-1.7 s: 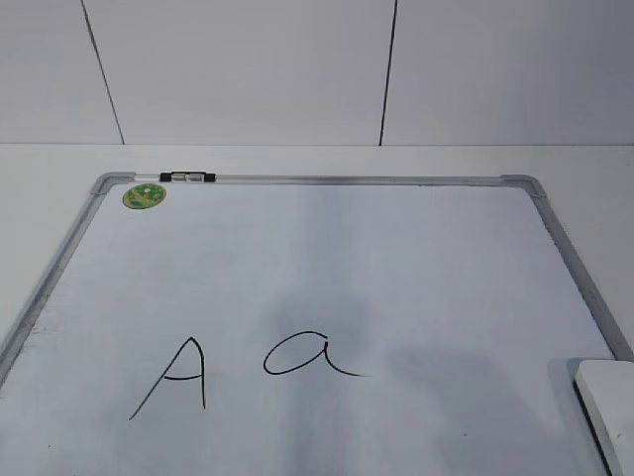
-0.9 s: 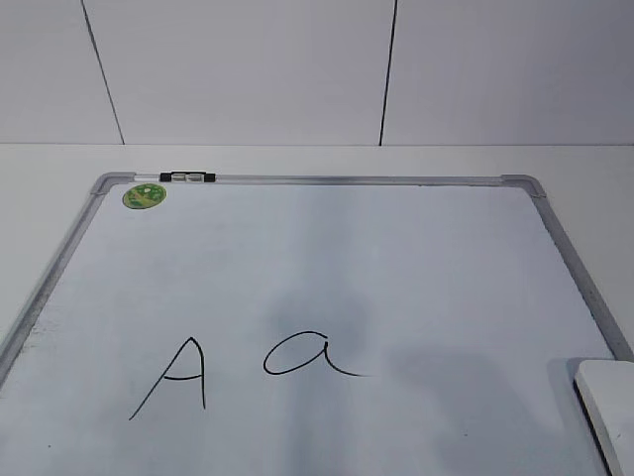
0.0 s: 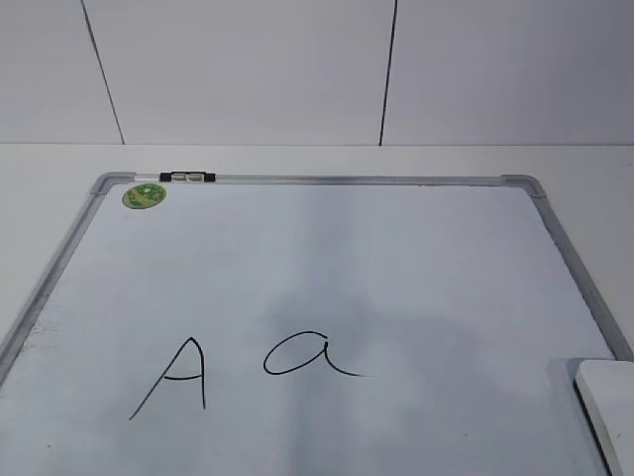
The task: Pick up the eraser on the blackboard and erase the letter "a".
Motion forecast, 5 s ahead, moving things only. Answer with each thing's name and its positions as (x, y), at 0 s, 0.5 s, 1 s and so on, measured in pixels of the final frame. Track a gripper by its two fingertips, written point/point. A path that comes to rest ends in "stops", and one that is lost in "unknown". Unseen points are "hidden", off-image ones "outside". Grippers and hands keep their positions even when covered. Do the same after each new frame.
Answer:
right gripper: outside outside outside outside outside outside (632, 427)/(632, 422) (632, 435)/(632, 430) (632, 443)/(632, 438) (632, 446)/(632, 441) (631, 449)/(632, 444)

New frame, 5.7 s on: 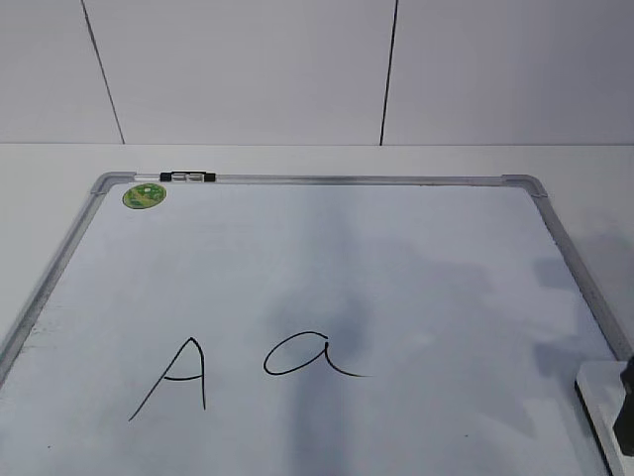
right gripper: (625, 454)/(632, 449) (620, 442)/(632, 437) (615, 429)/(632, 424) (613, 436)/(632, 431) (615, 435)/(632, 430) (614, 434)/(632, 429) (609, 442)/(632, 437) (603, 450)/(632, 445) (597, 453)/(632, 447) (598, 450)/(632, 442) (598, 449)/(632, 440)

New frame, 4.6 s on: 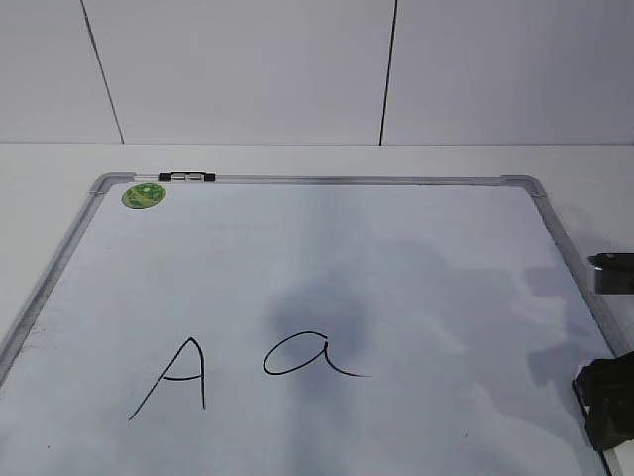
white board eraser: (630, 428) (629, 428) (630, 428) (630, 426) (632, 410) (632, 399) (632, 392) (632, 399) (632, 404) stops
right gripper: (598, 449)/(632, 441) (598, 449)/(632, 440) (598, 449)/(632, 440) (599, 447)/(632, 438) (608, 434)/(632, 424) (618, 426)/(632, 417) (626, 422)/(632, 412) (630, 430)/(632, 420) (632, 436)/(632, 426) stops

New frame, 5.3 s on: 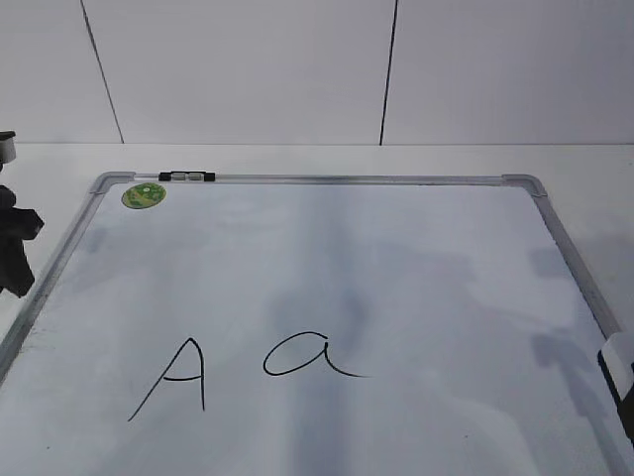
white board eraser: (632, 404) (632, 402) (632, 401) (632, 401) (632, 401) (632, 400) (632, 397) (623, 387) (569, 368) (476, 352) (372, 350)
left gripper: (0, 293)/(23, 295) (4, 304)/(30, 304) (7, 310)/(35, 308) (7, 308)/(35, 306) (5, 308)/(33, 305) (7, 311)/(34, 308) (12, 316)/(36, 314) (18, 315)/(32, 314) stops
right gripper: (631, 437)/(632, 427) (629, 435)/(632, 426) (628, 434)/(632, 424) (627, 433)/(632, 423) (627, 433)/(632, 423) (626, 433)/(632, 423) (624, 430)/(632, 420) (603, 415)/(626, 404) (536, 381)/(585, 360) (438, 358)/(503, 328) (339, 361)/(401, 322)

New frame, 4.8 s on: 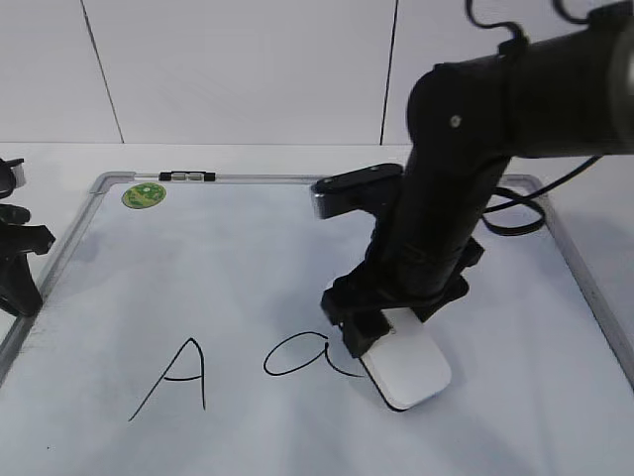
white board eraser: (389, 345) (344, 359) (307, 387) (333, 364) (341, 361) (318, 391) (402, 318) (480, 279) (571, 287) (584, 284) (580, 287)
right gripper: (357, 355)/(422, 319) (311, 372)/(369, 328) (271, 403)/(331, 352) (299, 378)/(358, 330) (307, 373)/(366, 326) (282, 408)/(342, 355) (369, 329)/(427, 290) (442, 285)/(509, 255) (531, 288)/(608, 273) (545, 285)/(623, 277) (542, 288)/(619, 279)

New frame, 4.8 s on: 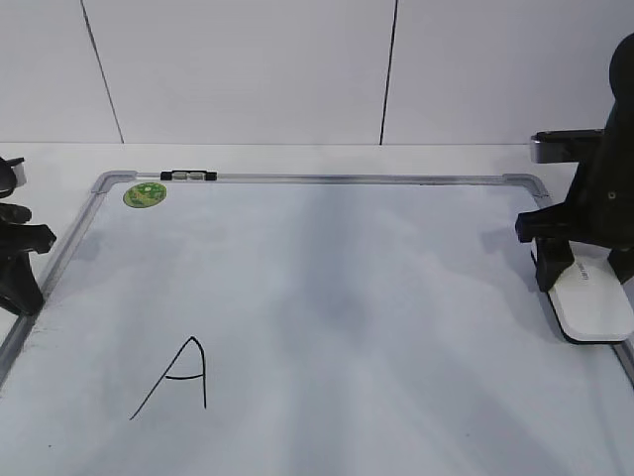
white board eraser: (583, 289) (577, 285) (570, 290) stops
left gripper: (21, 314)/(34, 313) (21, 314)/(34, 313) (21, 314)/(34, 313) (21, 314)/(34, 313) (21, 314)/(34, 313) (14, 290)/(32, 289) (0, 240)/(28, 238) outside outside outside outside
right gripper: (545, 291)/(622, 282) (539, 285)/(615, 277) (533, 291)/(607, 285) (535, 290)/(607, 284) (544, 280)/(616, 275) (585, 229)/(632, 224) (630, 185)/(632, 180) outside outside outside outside

